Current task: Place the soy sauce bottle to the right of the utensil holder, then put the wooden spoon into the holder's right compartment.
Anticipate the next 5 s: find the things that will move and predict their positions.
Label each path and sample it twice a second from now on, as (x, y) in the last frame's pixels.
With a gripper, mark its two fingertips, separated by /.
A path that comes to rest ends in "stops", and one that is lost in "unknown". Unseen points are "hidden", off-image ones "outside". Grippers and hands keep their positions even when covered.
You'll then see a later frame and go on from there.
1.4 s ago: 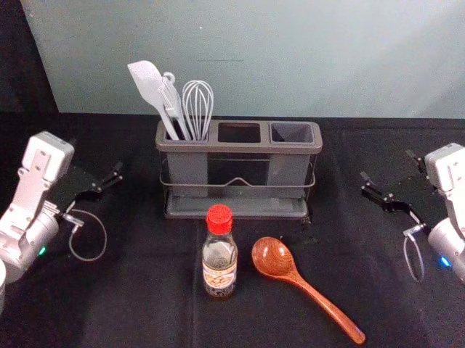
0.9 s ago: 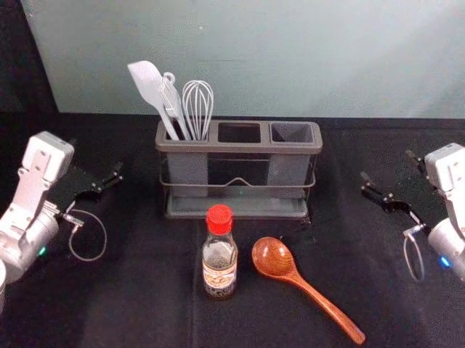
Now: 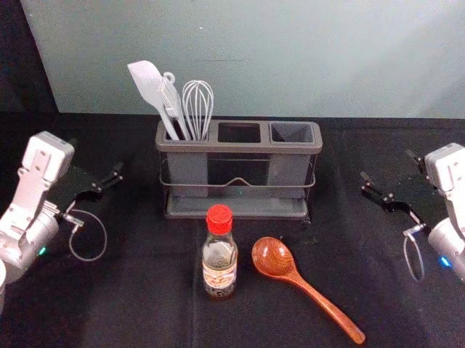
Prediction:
soy sauce bottle with red cap: (219, 253) (219, 253) (219, 253) (219, 253) (219, 253) (219, 253) (219, 253) (219, 253) (219, 253) (220, 253) (223, 245)
robot's right gripper: (363, 178)/(405, 156) (367, 172)/(411, 149) (380, 173)/(425, 148) (359, 202)/(396, 170) (288, 256)/(314, 211) (237, 272)/(259, 221) (209, 259)/(232, 210) (194, 242)/(219, 197) (193, 241)/(217, 196) (198, 230)/(212, 205) (201, 224)/(211, 207)

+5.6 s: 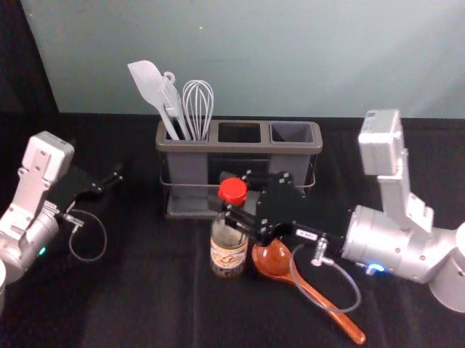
soy sauce bottle with red cap: (230, 229) (286, 219) (344, 207) (363, 195) (360, 182) (347, 168) (341, 165) stops
robot's right gripper: (211, 202)/(221, 183) (275, 192)/(286, 175) (335, 175)/(348, 161) (355, 165)/(369, 153) (355, 149)/(369, 140) (339, 133)/(353, 124) (332, 131)/(346, 122) (333, 135)/(347, 127) (335, 136)/(348, 128) (335, 136)/(349, 128) (327, 142)/(357, 124)

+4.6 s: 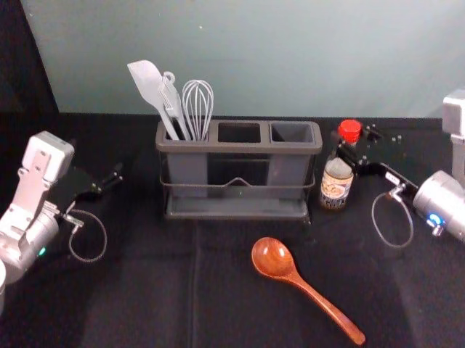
robot's right gripper: (333, 138)/(350, 128) (326, 142)/(358, 123) (325, 143)/(360, 122) (338, 134)/(376, 110) (323, 183)/(357, 145) (280, 258)/(308, 219) (272, 286)/(297, 248) (265, 281)/(290, 245) (256, 275)/(281, 240) (254, 275)/(280, 241) (252, 275)/(278, 241)

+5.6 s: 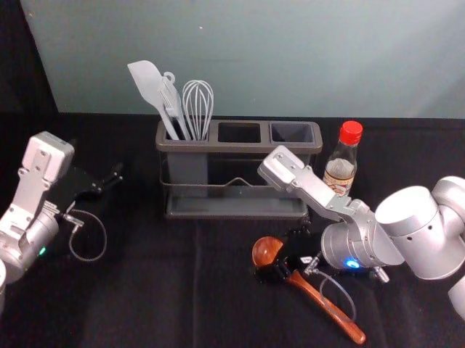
wooden spoon: (302, 283) (302, 283) (298, 251) (298, 216) (302, 191) (306, 171) (309, 149) (312, 128) (315, 103) (317, 68) (307, 52)
robot's right gripper: (254, 274)/(277, 243) (254, 273)/(276, 244) (250, 236)/(274, 205) (249, 194)/(277, 161) (254, 170)/(286, 136) (258, 143)/(293, 110) (259, 124)/(297, 91) (263, 102)/(303, 67) (266, 68)/(310, 31) (271, 31)/outside (262, 15)/outside

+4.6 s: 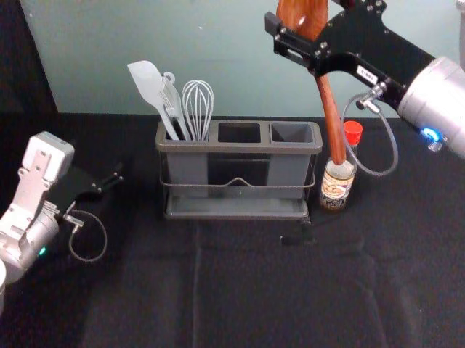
wooden spoon: (317, 61) (304, 49) (297, 52) (293, 58) (290, 66) (285, 82) (281, 98) (279, 111) (282, 119) (285, 128) (286, 133)
robot's right gripper: (270, 24)/outside (260, 14)/outside (255, 20)/outside (249, 21)/outside (250, 26)/outside (246, 38)/(283, 9) (242, 56)/(278, 29) (245, 74)/(281, 48) (249, 86)/(284, 61) (252, 97)/(288, 72) (257, 103)/(292, 79)

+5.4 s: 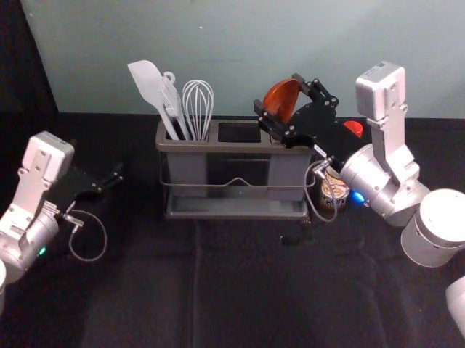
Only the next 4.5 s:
robot's right gripper: (257, 106)/(292, 82) (254, 109)/(295, 80) (253, 109)/(295, 80) (258, 99)/(301, 69) (287, 116)/(329, 87) (323, 179)/(364, 153) (333, 217)/(374, 192) (329, 226)/(368, 201) stops

